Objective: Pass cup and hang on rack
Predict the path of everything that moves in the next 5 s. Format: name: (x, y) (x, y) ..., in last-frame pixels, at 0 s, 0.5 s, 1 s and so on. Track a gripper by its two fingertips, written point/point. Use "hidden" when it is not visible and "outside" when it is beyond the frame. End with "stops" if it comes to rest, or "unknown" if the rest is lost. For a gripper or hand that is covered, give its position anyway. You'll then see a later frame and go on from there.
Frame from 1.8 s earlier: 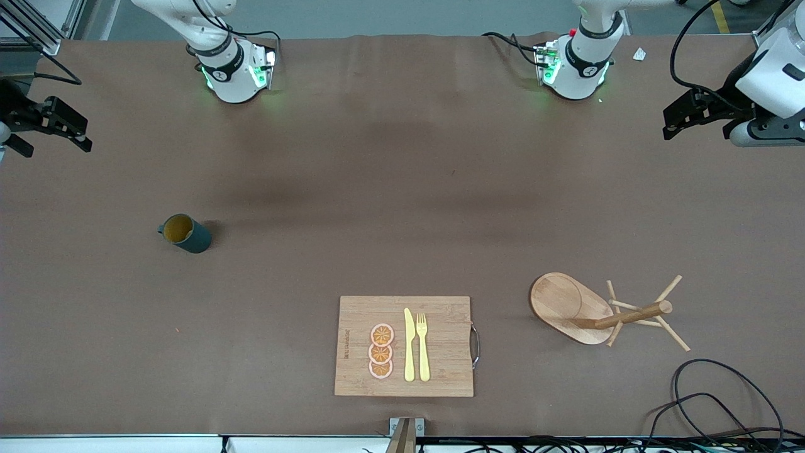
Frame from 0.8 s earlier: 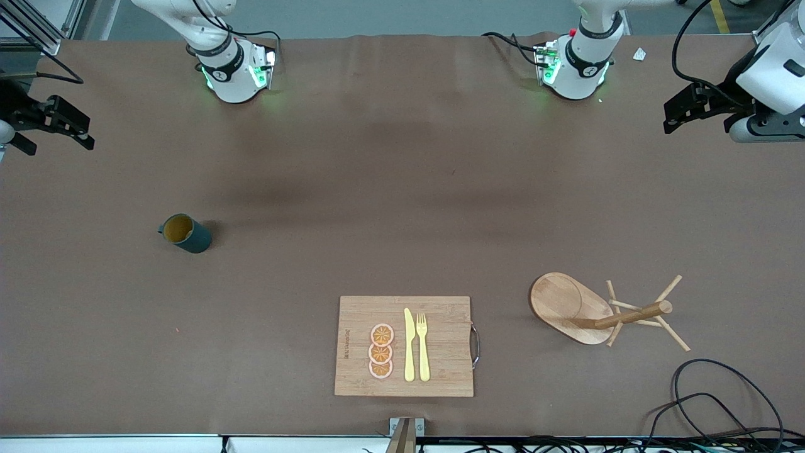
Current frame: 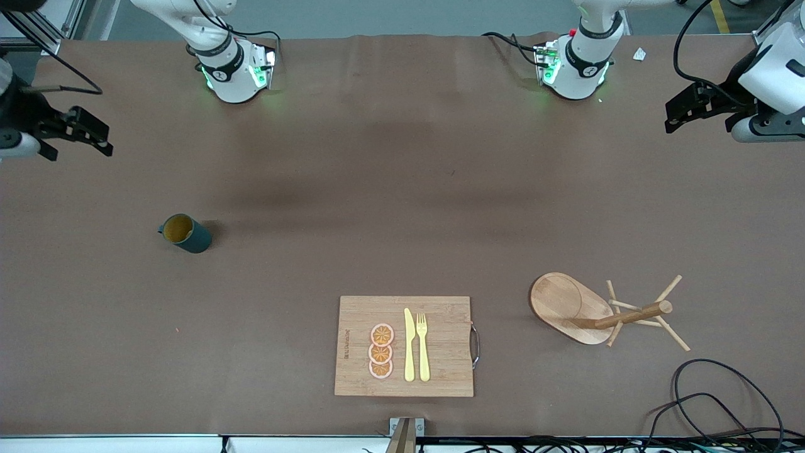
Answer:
robot's right gripper: (57, 155)/(108, 151) (101, 191)/(145, 187) (122, 206)/(164, 201) (131, 219)/(171, 215) (143, 234)/(182, 230) (161, 235)/(196, 231) (167, 234)/(201, 230) (171, 233)/(205, 231) (177, 236)/(210, 233) stops

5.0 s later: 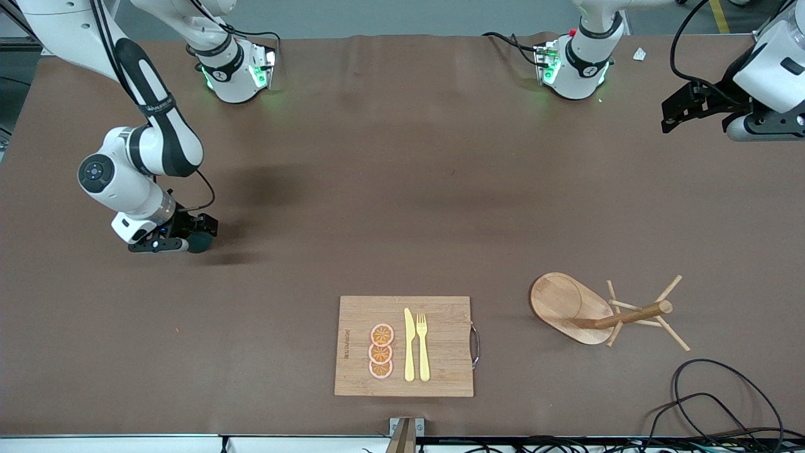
dark teal mug: (186, 233) (186, 233) (187, 233) (188, 234) (199, 231) (282, 213) hidden hidden hidden hidden hidden
robot's left gripper: (665, 129)/(721, 128) (663, 133)/(717, 133) (663, 134)/(718, 133) (664, 134)/(719, 133) (667, 134)/(722, 133) (668, 134)/(723, 133) (665, 141)/(719, 139) (663, 150)/(717, 149) (670, 153)/(723, 151) (646, 159)/(698, 152) (630, 164)/(680, 158)
robot's right gripper: (181, 235)/(213, 233) (181, 235)/(213, 233) (190, 236)/(208, 234) (198, 235)/(200, 235) (206, 233)/(208, 233) (292, 216)/(294, 216) (380, 210)/(382, 211) (408, 206)/(409, 207) (417, 216)/(418, 217) (414, 230)/(416, 232) (406, 223)/(423, 240)

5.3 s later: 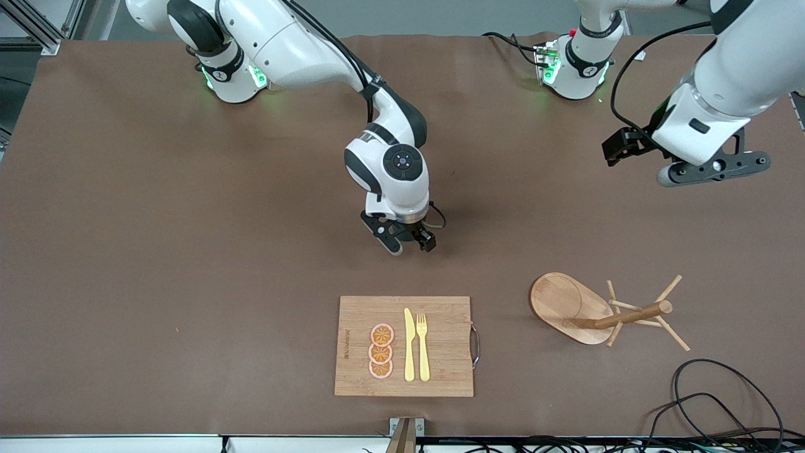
dark teal mug: hidden (404, 221) (404, 221) (404, 221) (406, 221) (406, 221) (406, 221) (406, 221) (406, 225) (406, 230) (405, 240)
robot's left gripper: (609, 161)/(661, 154) (602, 159)/(653, 152) (564, 155)/(614, 148) (490, 164)/(534, 150) (417, 180)/(452, 162) (381, 185)/(410, 169) (376, 204)/(401, 190) (381, 211)/(401, 199) (387, 218)/(406, 207) (393, 219)/(404, 212) (393, 227)/(400, 223)
robot's right gripper: (400, 223)/(422, 246) (349, 238)/(377, 261) (323, 241)/(356, 259) (261, 247)/(300, 257) (183, 228)/(225, 231) (115, 183)/(160, 183) (50, 165)/(99, 162) (36, 161)/(90, 156) (47, 153)/(100, 152) (37, 152)/(91, 152) (34, 142)/(89, 142)

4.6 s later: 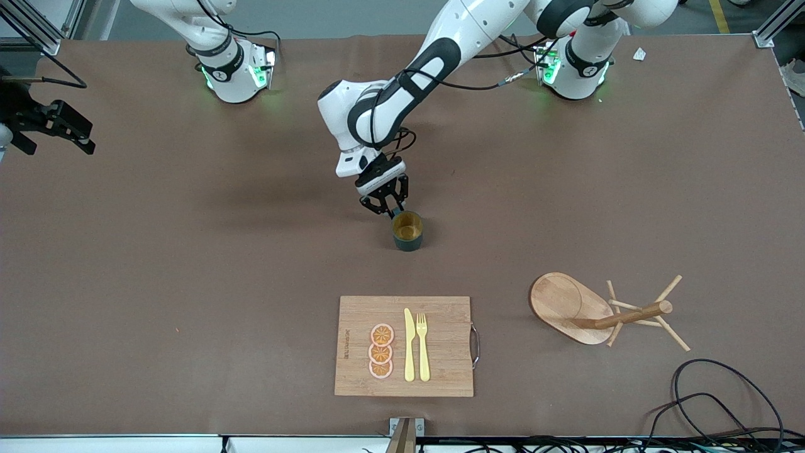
dark teal mug: (406, 230) (406, 242) (433, 254) (484, 273) (538, 281) (581, 281) (585, 282) (589, 286) (592, 289) (596, 292) (604, 294)
robot's left gripper: (394, 219)/(404, 213) (394, 229)/(401, 225) (413, 240)/(420, 234) (478, 260)/(483, 253) (542, 278)/(543, 268) (601, 275)/(599, 264) (606, 278)/(605, 267) (604, 282)/(603, 272) (606, 286)/(605, 276) (614, 290)/(613, 280) (620, 291)/(618, 281)
robot's right gripper: (36, 151)/(90, 150) (34, 141)/(89, 140) (32, 136)/(88, 135) (38, 135)/(94, 133) (42, 133)/(97, 132) (49, 138)/(103, 136) (63, 141)/(113, 137) (48, 142)/(98, 137) (36, 142)/(88, 139) stops

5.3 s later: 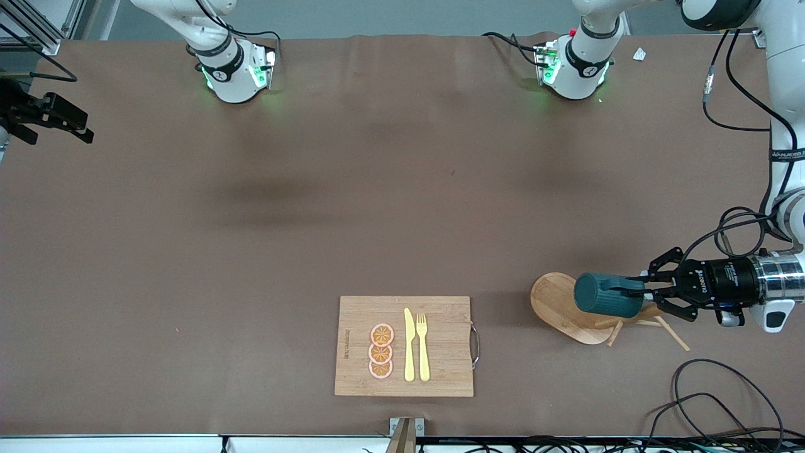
robot's left gripper: (629, 293)/(627, 283) (628, 294)/(626, 284) (630, 295)/(628, 285) (634, 296)/(632, 286) (640, 309)/(633, 278) (638, 298)/(635, 255) (605, 267)/(620, 232) (624, 208)/(669, 193) (680, 170)/(740, 164) (685, 132)/(743, 128) (680, 130)/(736, 127)

